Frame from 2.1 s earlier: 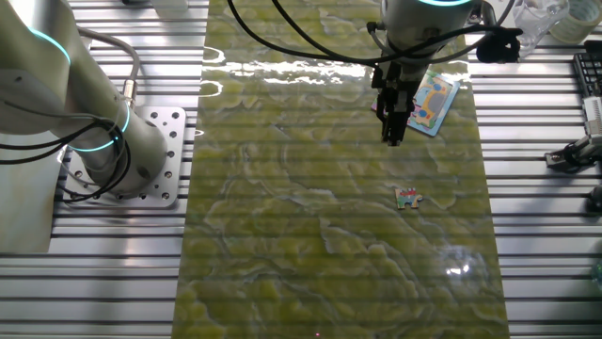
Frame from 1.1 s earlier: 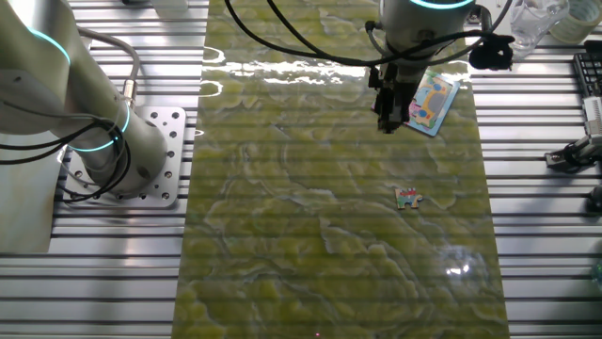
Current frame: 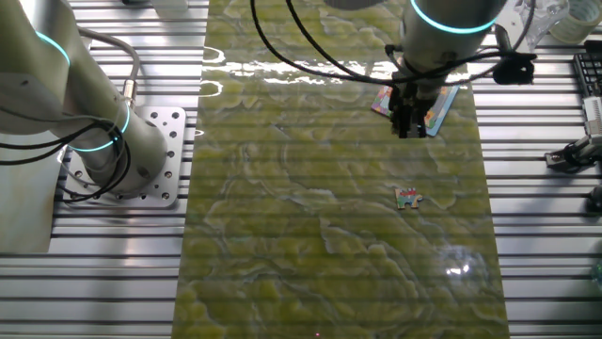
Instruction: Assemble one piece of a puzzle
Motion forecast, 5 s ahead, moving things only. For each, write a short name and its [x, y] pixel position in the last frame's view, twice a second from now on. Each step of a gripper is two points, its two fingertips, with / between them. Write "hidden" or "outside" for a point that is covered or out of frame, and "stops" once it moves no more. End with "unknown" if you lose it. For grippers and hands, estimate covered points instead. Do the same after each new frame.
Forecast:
gripper: [396, 131]/[396, 131] [404, 138]/[404, 138] [416, 138]/[416, 138] [418, 135]/[418, 135] [417, 135]/[417, 135] [419, 152]/[419, 152] [419, 161]/[420, 164] [413, 170]/[421, 188] [415, 180]/[420, 199] [413, 184]/[418, 202] [412, 185]/[417, 203]

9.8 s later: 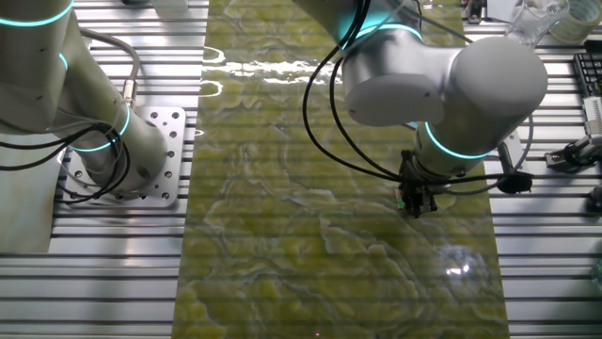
small colorful puzzle piece: [408, 198] [410, 197] [408, 186] [405, 167] [402, 148] [410, 136] [413, 133] [414, 129] [417, 121] [420, 114] [420, 114]
gripper: [403, 190]/[407, 207] [404, 190]/[408, 207] [406, 184]/[411, 201] [400, 162]/[408, 178] [393, 142]/[403, 156] [405, 129]/[415, 143] [403, 130]/[415, 143] [405, 127]/[418, 140] [406, 120]/[419, 132] [412, 110]/[425, 121] [413, 110]/[426, 121]

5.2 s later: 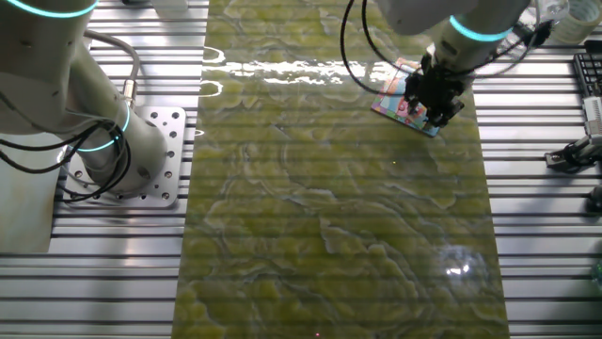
small colorful puzzle piece: [420, 115] [419, 114] [419, 113] [416, 106] [412, 98] [413, 101] [415, 105] [413, 105] [411, 106] stops
gripper: [413, 113]/[425, 124] [413, 111]/[425, 122] [412, 110]/[425, 121] [411, 109]/[425, 118] [404, 98]/[418, 107] [408, 103]/[422, 112] [406, 104]/[421, 112] [404, 104]/[418, 113] stops

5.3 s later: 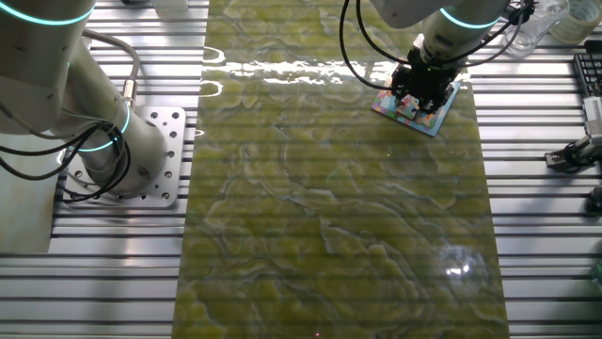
gripper: [400, 105]/[414, 113] [399, 106]/[413, 114] [399, 106]/[413, 115] [399, 107]/[413, 115] [399, 107]/[413, 115] [399, 105]/[415, 114] [399, 104]/[414, 113] [394, 108]/[408, 118] [392, 108]/[407, 119] [389, 110]/[403, 122] [387, 110]/[401, 122]

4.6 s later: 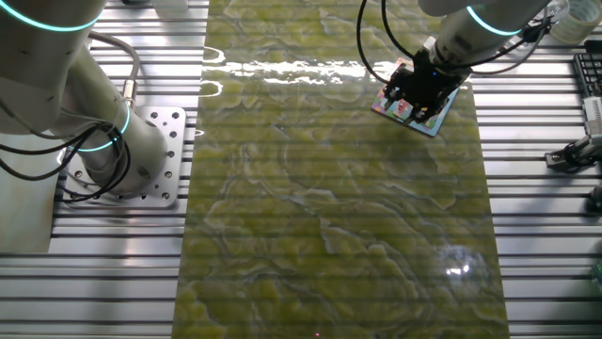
gripper: [389, 110]/[403, 121] [387, 110]/[401, 122] [385, 109]/[399, 121] [384, 109]/[398, 121] [384, 107]/[397, 119] [385, 105]/[398, 117] [385, 105]/[398, 117] [385, 104]/[398, 116] [387, 100]/[400, 112] [392, 96]/[405, 108] [394, 95]/[407, 108]

